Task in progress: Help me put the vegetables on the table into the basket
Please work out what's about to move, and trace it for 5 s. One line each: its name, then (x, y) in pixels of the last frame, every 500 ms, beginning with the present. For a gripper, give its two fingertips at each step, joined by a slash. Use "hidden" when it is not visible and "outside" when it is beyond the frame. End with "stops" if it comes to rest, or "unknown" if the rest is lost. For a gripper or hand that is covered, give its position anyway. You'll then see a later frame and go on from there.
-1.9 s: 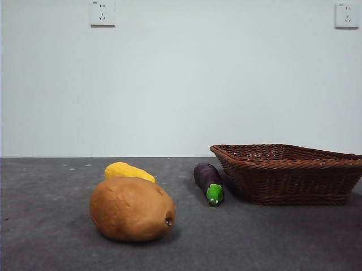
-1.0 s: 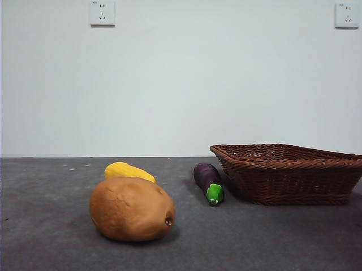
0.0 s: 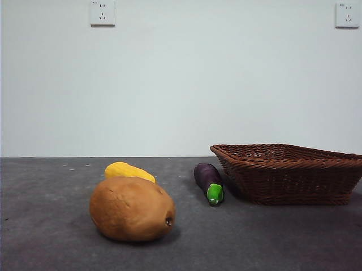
brown wicker basket: (288, 174) (288, 174) (288, 174) (288, 174) (288, 174) (288, 173) (303, 142) (305, 92) (305, 80) (305, 79) (312, 83)
yellow corn cob: (130, 175) (130, 175) (130, 175) (130, 175) (130, 175) (130, 175) (130, 175) (130, 175) (130, 175) (126, 175) (160, 118)
left gripper: outside outside (37, 104)/(40, 100) (37, 109)/(40, 106) (39, 115)/(43, 111) (43, 115)/(47, 111) (48, 130)/(65, 122) (85, 154)/(127, 140) (97, 182)/(139, 168) (109, 179)/(135, 170) (147, 119)/(170, 110)
right gripper: outside outside (352, 85)/(360, 89) (326, 98)/(361, 103) (309, 132)/(349, 135) (309, 158)/(331, 158) (334, 125)/(340, 123) (348, 73)/(354, 72) (353, 62)/(358, 60) (354, 61)/(359, 60) (360, 62)/(361, 61)

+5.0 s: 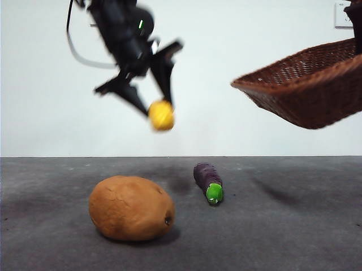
brown wicker basket: (312, 83) (297, 84) (286, 78) (291, 86) (294, 88) (293, 89) (299, 107) (299, 122) (298, 124) (288, 116) (279, 110)
yellow corn cob: (161, 115) (244, 48) (230, 86) (244, 96) (248, 97) (248, 96) (259, 112) (257, 125) (256, 126) (236, 118) (224, 111)
brown potato: (132, 209) (132, 209) (132, 209) (132, 209) (132, 209) (132, 209) (132, 209) (132, 209) (137, 178) (208, 96) (258, 84)
left gripper: (149, 116)/(171, 108) (228, 53)/(253, 34) (200, 81)/(252, 56) (160, 34)/(207, 2) (81, 90)/(105, 92) (94, 151)/(109, 145) (113, 195)/(130, 175) (116, 223)/(134, 192) (135, 188)/(137, 164) (226, 89)/(183, 103) (284, 46)/(219, 86)
right gripper: (360, 62)/(361, 61) (341, 57)/(346, 56) (321, 51)/(327, 50) (328, 64)/(334, 61) (330, 67)/(336, 64) (327, 66)/(332, 64) (338, 81)/(343, 78) (339, 96)/(344, 93) (338, 98)/(343, 95) (322, 95)/(327, 92) (312, 89)/(317, 87)

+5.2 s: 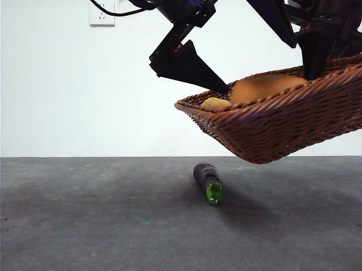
brown wicker basket: (277, 108) (311, 111) (333, 110) (335, 110) (332, 110) (312, 104) (261, 77) (265, 90) (283, 151) (280, 172) (280, 174)
yellow corn cob: (222, 110) hidden hidden hidden hidden hidden hidden hidden hidden (233, 161) (234, 161)
brown potato: (268, 98) (312, 103) (342, 97) (346, 97) (342, 97) (334, 97) hidden hidden (254, 144) (257, 167) (257, 168)
purple eggplant with green stem: (208, 183) (208, 183) (208, 183) (205, 182) (196, 146) (191, 67) (208, 32) hidden hidden hidden hidden
left gripper: (294, 46)/(227, 91) (233, 52)/(178, 79) (214, 121)/(165, 132) (222, 172)/(181, 177) (211, 142)/(185, 145) (207, 62)/(184, 62) (231, 24)/(195, 32) (244, 8)/(197, 43) outside outside outside
right gripper: (310, 86)/(316, 85) outside outside outside outside (350, 88)/(351, 87) (299, 64)/(305, 63) (301, 76)/(306, 75) (310, 134)/(316, 134) (298, 159)/(316, 161) (291, 160)/(333, 167)

